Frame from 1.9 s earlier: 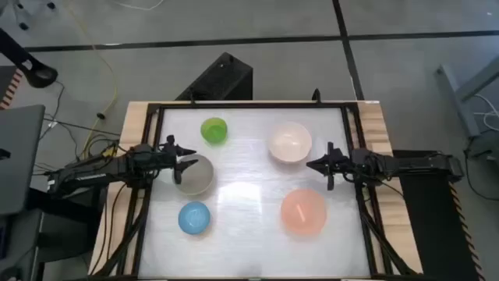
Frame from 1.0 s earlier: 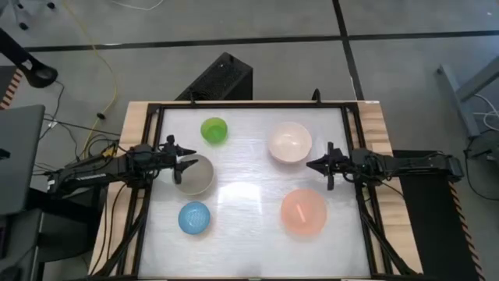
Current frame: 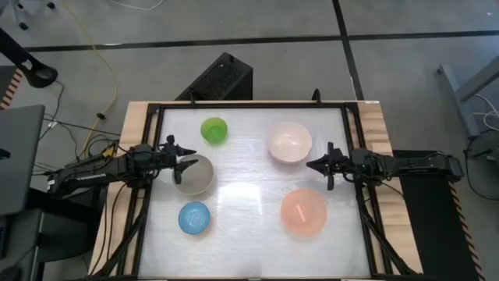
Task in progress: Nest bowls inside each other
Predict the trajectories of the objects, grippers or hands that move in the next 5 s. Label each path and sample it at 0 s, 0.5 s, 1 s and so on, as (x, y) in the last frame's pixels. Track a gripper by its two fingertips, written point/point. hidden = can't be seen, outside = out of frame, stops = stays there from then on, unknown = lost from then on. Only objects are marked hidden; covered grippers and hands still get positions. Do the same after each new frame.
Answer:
orange bowl: (303, 212) (303, 212) (303, 212) (303, 212) (303, 212) (303, 212) (303, 212) (302, 212) (294, 188) (282, 148) (289, 138)
right gripper: (306, 163)/(306, 165) (306, 163)/(306, 165) (306, 162)/(306, 164) (304, 159)/(304, 161) (294, 166)/(294, 173) (299, 180)/(297, 189) (303, 187)/(302, 197) (304, 191)/(303, 196) (302, 169)/(301, 172) (299, 130)/(298, 133) (306, 123)/(305, 125)

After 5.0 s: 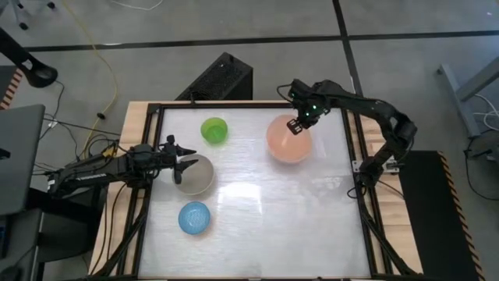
right gripper: (306, 123)/(305, 125) (307, 123)/(306, 125) (310, 123)/(306, 128) (313, 123)/(306, 130) (309, 129)/(303, 137) (305, 135)/(300, 143) (299, 141)/(295, 149) (292, 147)/(289, 154) (272, 151)/(271, 156) (227, 161)/(228, 164) (213, 174)/(218, 180)

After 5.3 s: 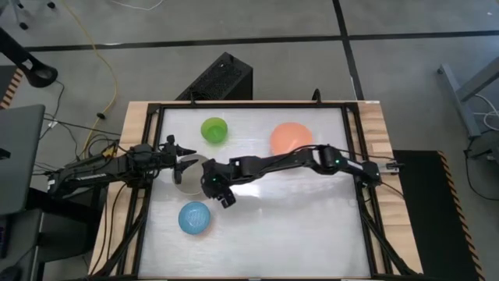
gray bowl: (193, 174) (194, 173) (217, 164) (263, 148) (293, 134) (293, 137) (292, 140) stops
right gripper: (205, 180)/(212, 188) (209, 182)/(211, 184) (229, 176)/(231, 178) (269, 163)/(270, 166) (295, 149)/(294, 152) (293, 152)/(292, 154) (291, 154)/(290, 157) (290, 156)/(288, 160) (291, 155)/(288, 163) (286, 160)/(283, 169) (281, 166)/(278, 174)

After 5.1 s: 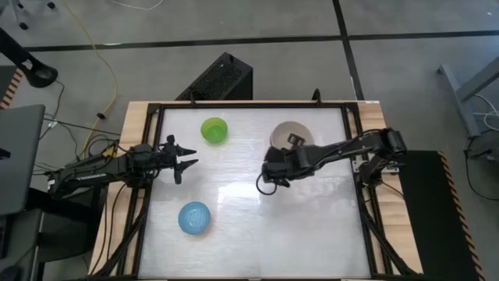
blue bowl: (194, 218) (194, 218) (194, 218) (194, 218) (194, 218) (194, 218) (193, 217) (196, 211) (215, 196) (263, 151) (285, 134)
right gripper: (280, 168)/(277, 176) (231, 159)/(230, 167) (214, 163)/(215, 171) (206, 204)/(210, 212) (203, 222)/(209, 230) (203, 224)/(210, 231) (203, 222)/(207, 228) (206, 219)/(209, 222) (223, 205)/(225, 207) (269, 161)/(270, 164) (288, 145)/(288, 148)

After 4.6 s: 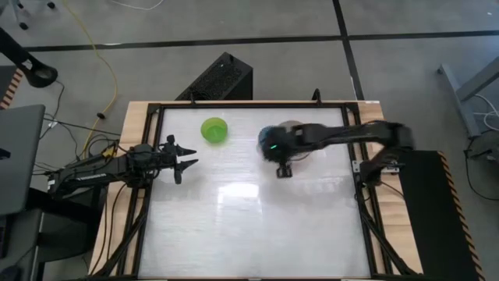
blue bowl: (274, 140) (287, 132) (301, 123) (295, 135) (293, 138) stops
right gripper: (279, 151)/(280, 154) (290, 144)/(290, 146) (301, 136)/(300, 138) (295, 147)/(294, 149) (293, 149)/(292, 152) (292, 149)/(292, 151) (292, 148)/(291, 152) (293, 146)/(290, 155) (283, 138)/(279, 146) (252, 135)/(250, 144) (226, 136)/(226, 145)

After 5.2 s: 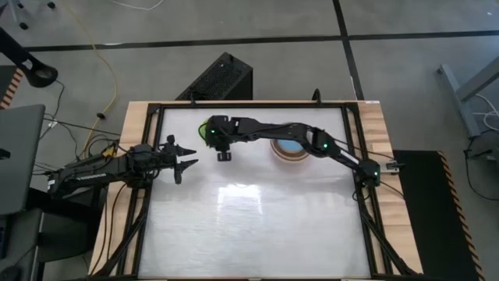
green bowl: (214, 130) (214, 130) hidden hidden hidden hidden (292, 132) (290, 133) stops
right gripper: (219, 136)/(219, 145) (220, 137)/(221, 142) (233, 135)/(233, 138) (253, 130)/(253, 133) (271, 128)/(271, 130) (283, 135)/(282, 138) (291, 142)/(291, 144) (290, 143)/(289, 146) (290, 143)/(288, 148) (287, 146)/(285, 152) (284, 150)/(283, 156)

